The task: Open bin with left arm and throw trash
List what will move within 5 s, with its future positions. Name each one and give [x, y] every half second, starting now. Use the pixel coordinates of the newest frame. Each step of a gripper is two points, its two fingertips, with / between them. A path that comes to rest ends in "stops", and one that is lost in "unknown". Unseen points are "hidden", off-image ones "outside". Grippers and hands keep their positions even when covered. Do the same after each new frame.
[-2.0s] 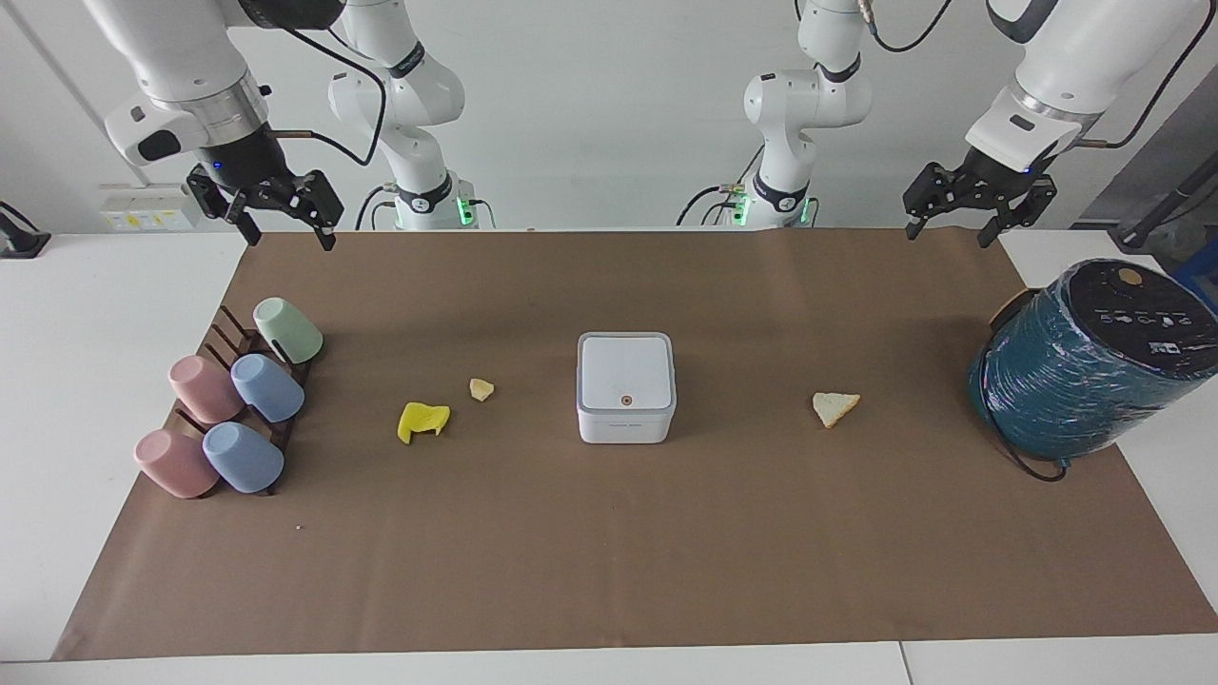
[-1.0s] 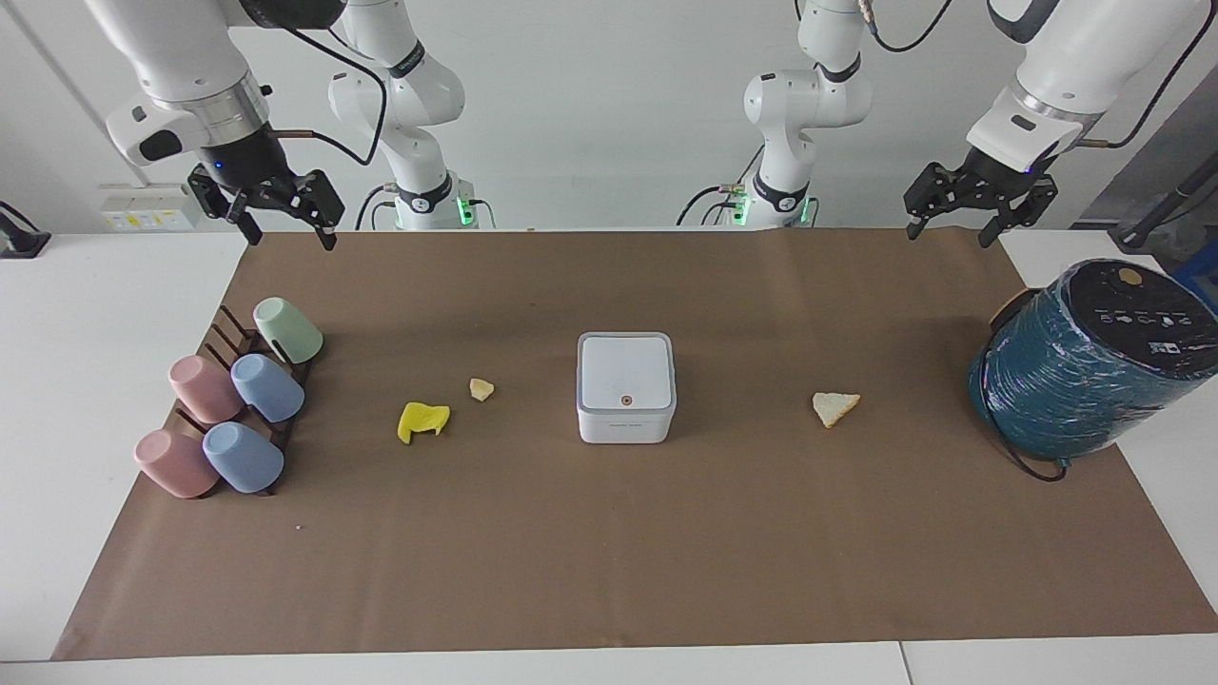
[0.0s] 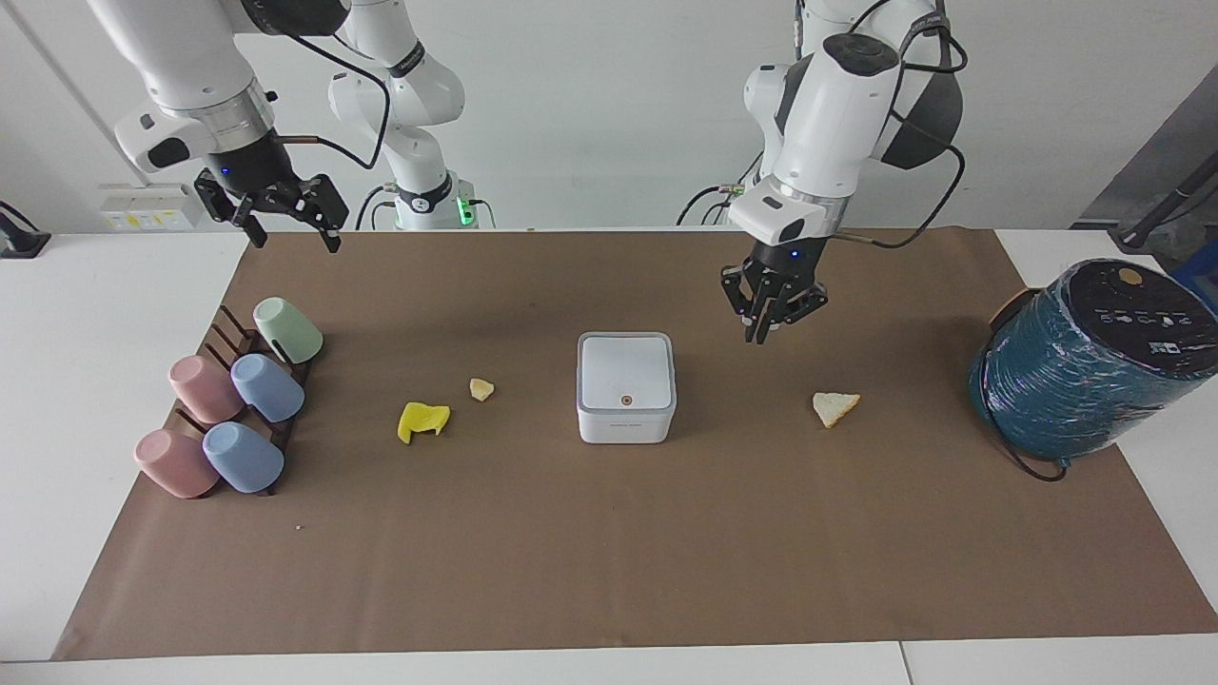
yellow sponge scrap: [423, 421] [423, 421] [423, 421] [423, 421] [423, 421] [423, 421] [423, 421] [450, 386] [540, 370] [622, 365] [626, 382]
robot's left gripper: [748, 338]/[761, 341] [683, 378]/[684, 378] [646, 393]/[647, 393] [629, 400]/[630, 400] [625, 402]/[626, 402] [634, 383]/[635, 383] [704, 357]/[705, 357] [811, 382]/[818, 383] [844, 390]/[886, 404] [850, 379]/[900, 409] [836, 380]/[877, 414]
robot's right gripper: [263, 243]/[332, 247] [297, 293]/[364, 294] [383, 363]/[444, 357] [423, 407]/[478, 397] [405, 424]/[458, 410] [415, 425]/[456, 413] [437, 421]/[438, 421] [469, 383]/[469, 383] [600, 362]/[601, 362] [645, 371]/[645, 371] [632, 378]/[649, 378]

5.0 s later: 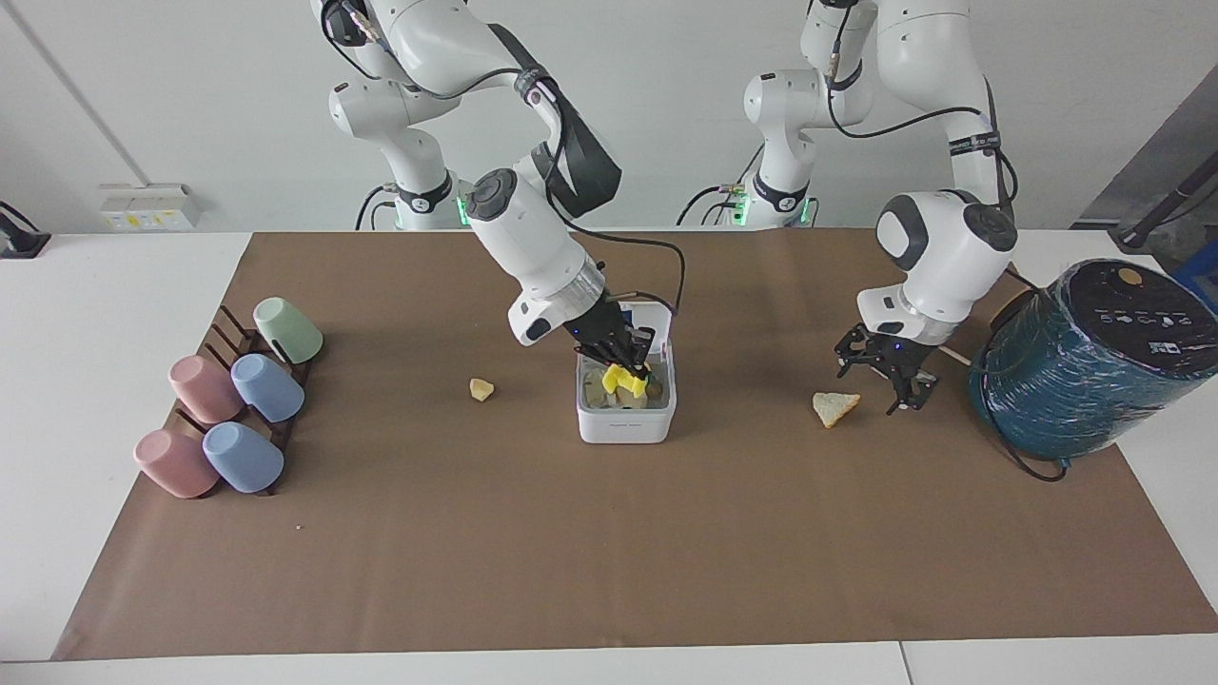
yellow sponge scrap: [624, 381] [645, 399] stops
triangular bread piece: [834, 407] [834, 407] [824, 405] [796, 403] [700, 392] [647, 375] [625, 370] [624, 383] [617, 392] stops
robot's left gripper: [838, 380]/[879, 414] [829, 386]/[857, 412] [842, 398]/[849, 404] [809, 393]/[814, 396] [713, 381]/[718, 384] [649, 361]/[653, 364] [633, 351]/[652, 366] [636, 338]/[682, 371] [768, 294]/[826, 320] [868, 288]/[932, 304] [896, 270]/[965, 283]
robot's right gripper: [634, 378]/[647, 378] [610, 372]/[659, 370] [502, 379]/[557, 375] [426, 390]/[482, 369] [445, 403]/[490, 374] [454, 404]/[495, 377] [467, 409]/[496, 389] [482, 404]/[487, 401] [486, 401]/[490, 398] [533, 386]/[538, 384] [633, 383]/[638, 382]

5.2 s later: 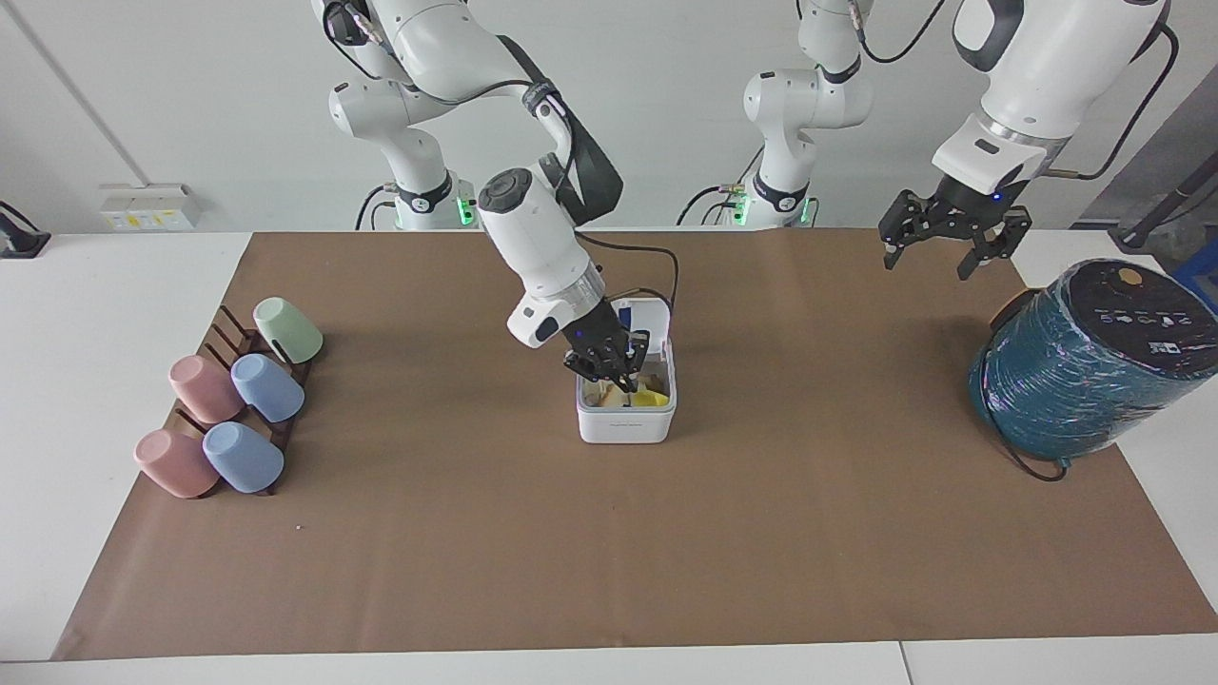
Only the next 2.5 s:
robot's right gripper: [628, 391]/[634, 390] [615, 388]/[651, 380] [538, 400]/[597, 390] [382, 351]/[447, 351] [272, 276]/[338, 280] [222, 213]/[291, 219]

